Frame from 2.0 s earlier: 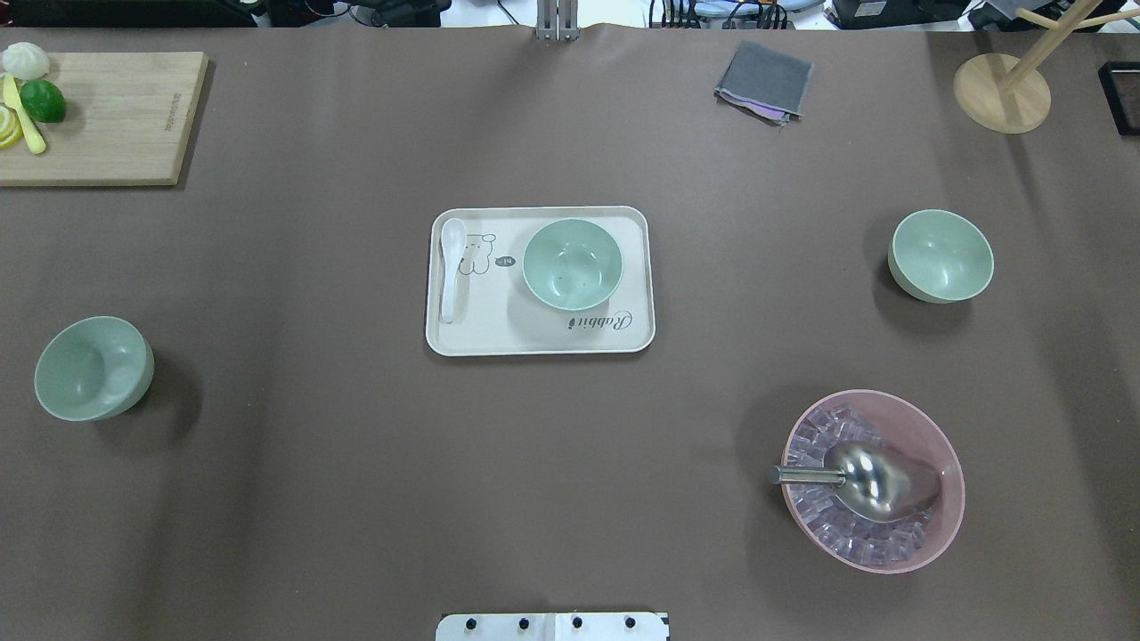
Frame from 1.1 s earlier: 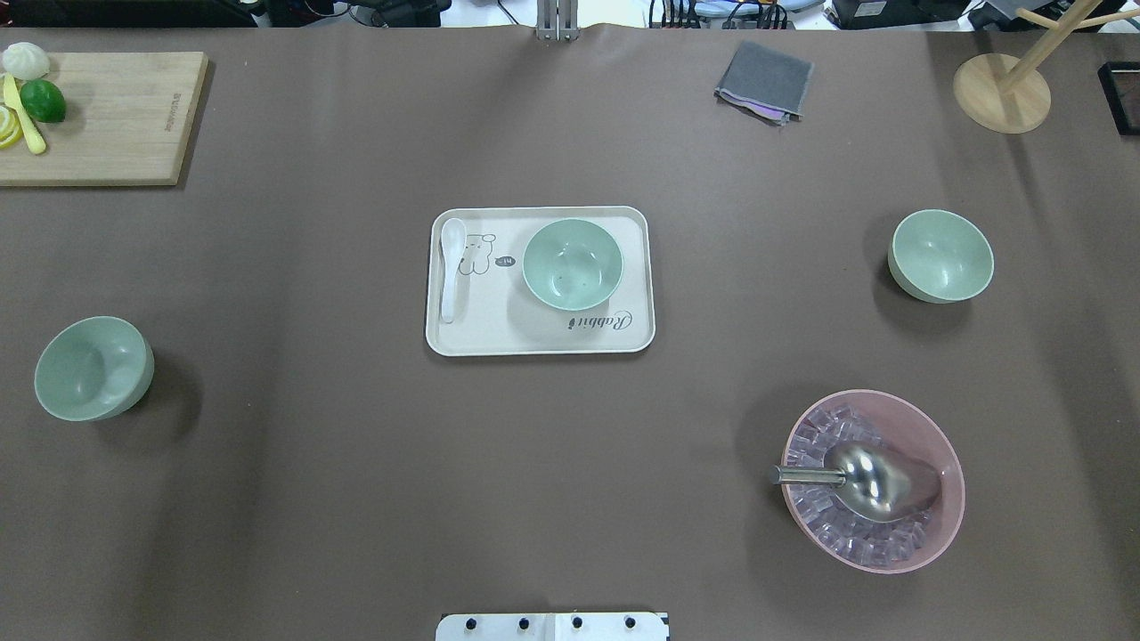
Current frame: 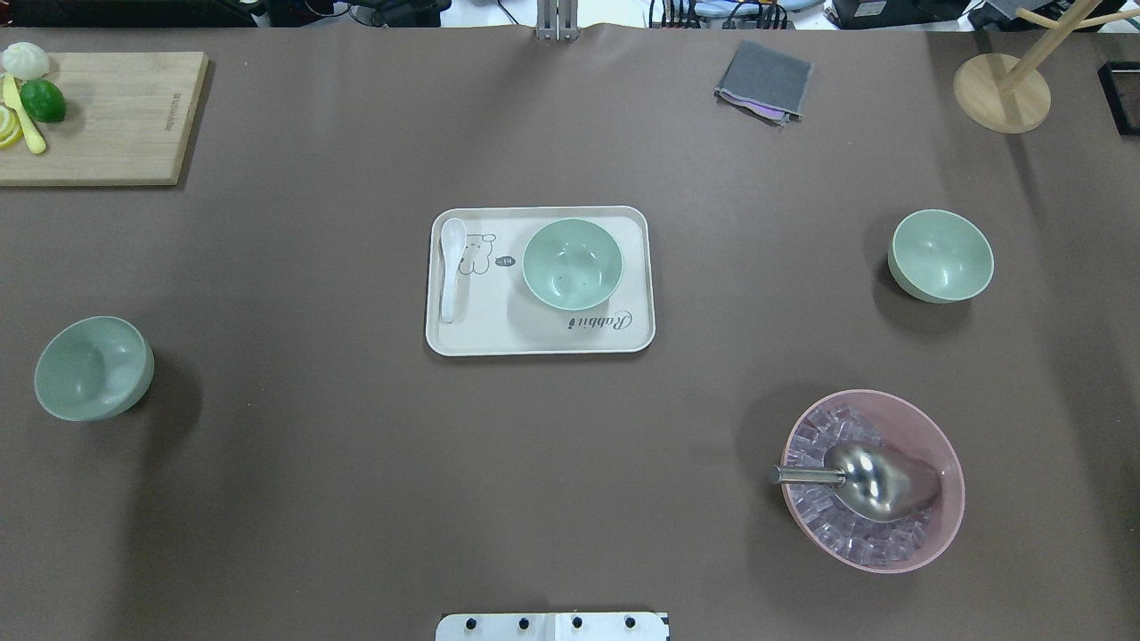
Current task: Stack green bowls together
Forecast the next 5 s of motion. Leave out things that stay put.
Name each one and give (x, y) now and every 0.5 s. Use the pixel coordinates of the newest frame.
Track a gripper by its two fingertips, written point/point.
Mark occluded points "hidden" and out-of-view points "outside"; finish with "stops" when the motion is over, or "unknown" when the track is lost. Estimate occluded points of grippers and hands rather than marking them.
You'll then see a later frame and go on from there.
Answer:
green bowl: (94, 369) (94, 369) (94, 369) (94, 370) (94, 371) (122, 354) (185, 313) (340, 283) (452, 271) (503, 268) (555, 264)
robot's left gripper: outside outside outside/(40, 329) (25, 347)/(63, 359) (50, 358)/(55, 359) (59, 354)/(62, 355) (123, 315)/(126, 316) (270, 273)/(273, 273) (428, 265)/(431, 265) (490, 254)/(493, 254) (514, 266)/(517, 266)

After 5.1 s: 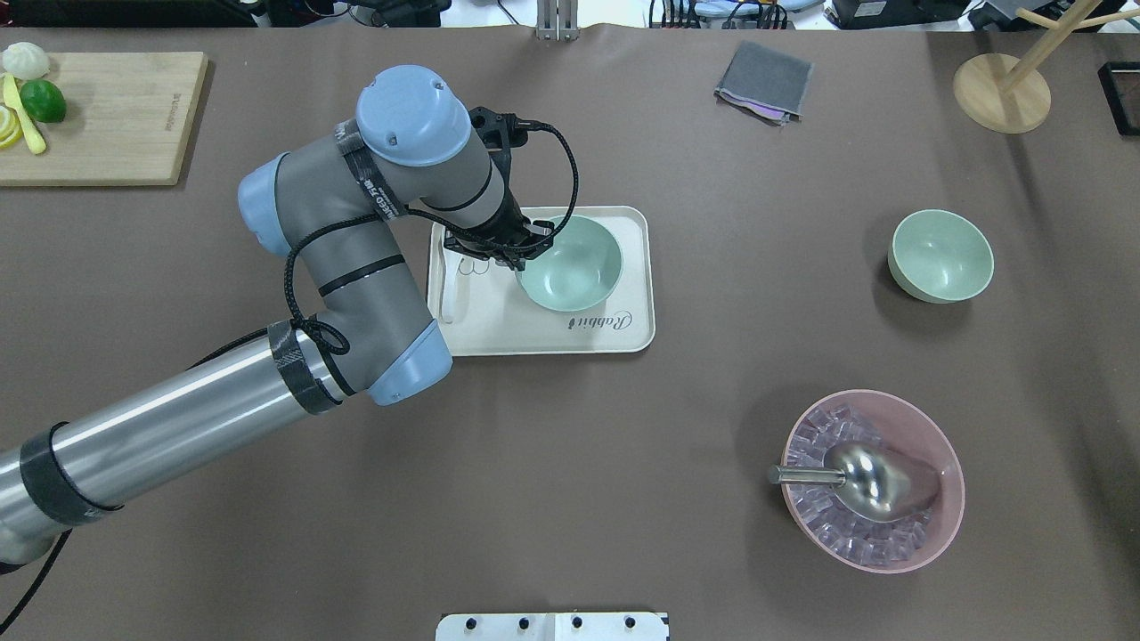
robot's left gripper: (516, 266)/(519, 266) (518, 258)/(522, 258) (519, 254)/(522, 254) (518, 254)/(521, 254) (519, 257)/(522, 257) (521, 260)/(524, 260) (521, 259)/(526, 260) (498, 250)/(550, 251) (374, 219)/(439, 227) (100, 169)/(163, 196) outside/(30, 197)
robot's right gripper: outside outside outside outside outside outside outside outside outside (1052, 239)/(1117, 236) (975, 245)/(1034, 245)

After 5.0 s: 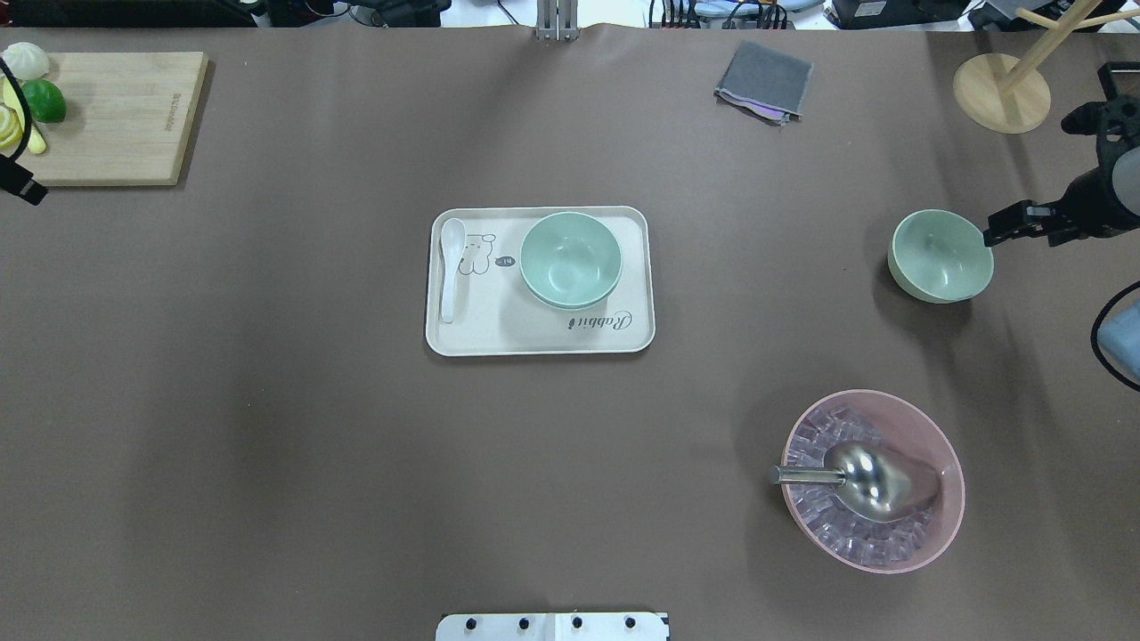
green bowl: (940, 256) (940, 256) (940, 256) (942, 264) (918, 228) (878, 193) (758, 192) (628, 218) (573, 246) stops
robot's left gripper: outside/(30, 197) outside/(21, 197) outside/(20, 198) outside/(19, 198) outside outside outside outside outside stops
robot's right gripper: (975, 245)/(1034, 245) (958, 261)/(1000, 261) (967, 269)/(1001, 269) (983, 269)/(987, 269) (971, 240)/(975, 240) (906, 198)/(909, 198) (765, 205)/(768, 206) (643, 251)/(647, 252) (617, 264)/(621, 266) stops

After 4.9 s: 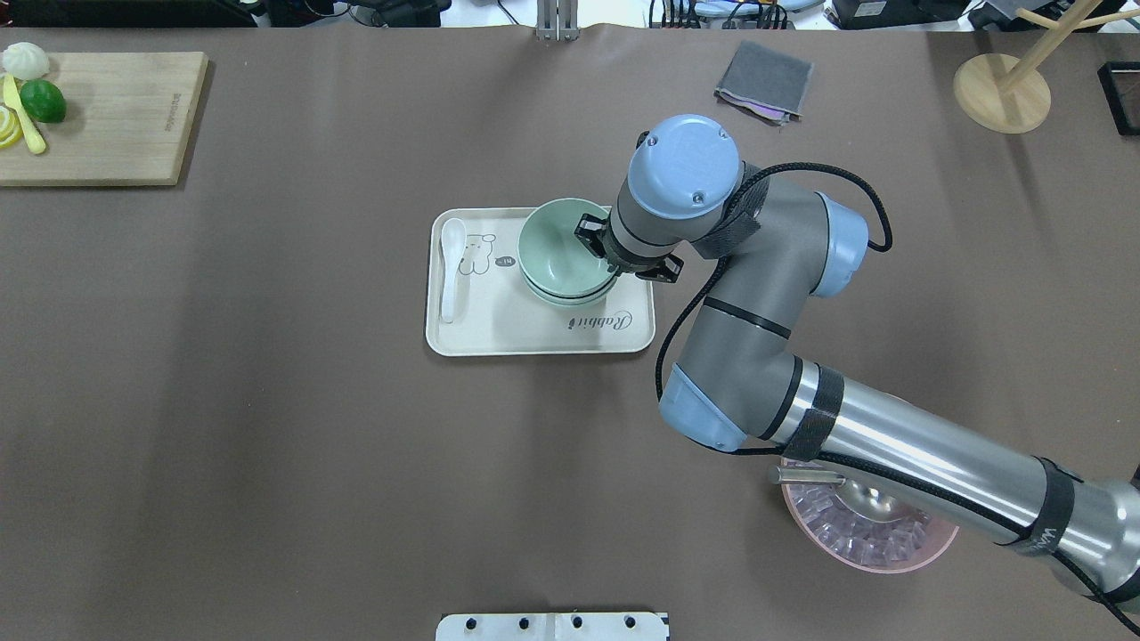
robot's right gripper: (615, 266)/(618, 268) (614, 272)/(618, 273) (605, 269)/(624, 275) (608, 234)/(671, 249) (721, 195)/(789, 200) (964, 180)/(1034, 166) outside outside outside outside outside

